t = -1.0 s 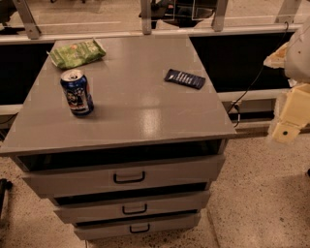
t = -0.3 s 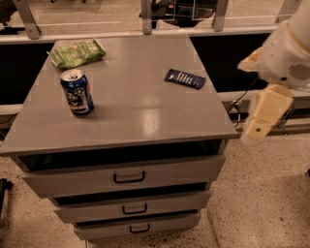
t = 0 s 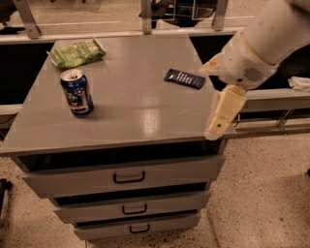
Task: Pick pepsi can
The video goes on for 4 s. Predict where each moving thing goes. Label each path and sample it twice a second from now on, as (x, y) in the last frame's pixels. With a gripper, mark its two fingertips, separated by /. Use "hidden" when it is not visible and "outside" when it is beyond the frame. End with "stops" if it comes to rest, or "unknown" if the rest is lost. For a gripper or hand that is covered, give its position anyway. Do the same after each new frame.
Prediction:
blue pepsi can: (77, 93) (77, 93) (77, 93) (77, 93) (77, 93) (77, 93) (77, 93) (77, 93) (77, 86)
robot gripper: (210, 138)/(201, 71) (176, 134)/(165, 75) (169, 135)/(160, 77) (142, 129)/(139, 76) (121, 124)/(121, 77) (101, 124)/(105, 82) (85, 122)/(91, 83) (72, 113)/(82, 83) (69, 100)/(76, 80)

